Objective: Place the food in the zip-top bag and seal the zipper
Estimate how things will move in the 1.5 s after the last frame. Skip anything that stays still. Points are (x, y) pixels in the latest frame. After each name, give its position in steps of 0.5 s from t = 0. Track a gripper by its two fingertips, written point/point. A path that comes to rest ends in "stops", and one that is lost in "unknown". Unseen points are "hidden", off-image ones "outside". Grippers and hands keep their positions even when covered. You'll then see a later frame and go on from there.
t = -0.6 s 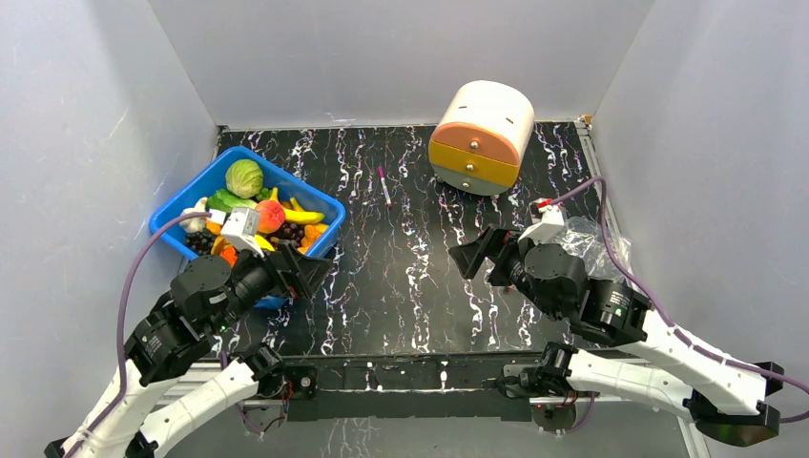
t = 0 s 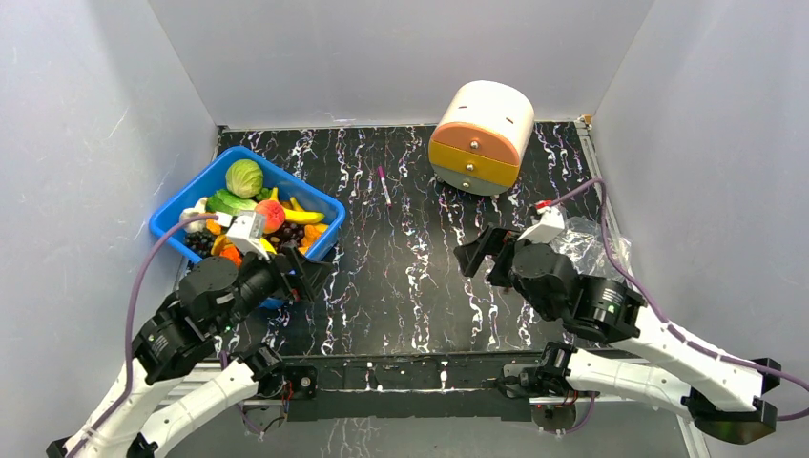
robot's left gripper: (302, 260)/(334, 266) (319, 270)/(351, 275) (325, 275)/(359, 282) (329, 275)/(360, 287)
robot's right gripper: (456, 250)/(490, 255) (462, 263)/(479, 264) (507, 247)/(515, 250) (525, 253)/(533, 256)

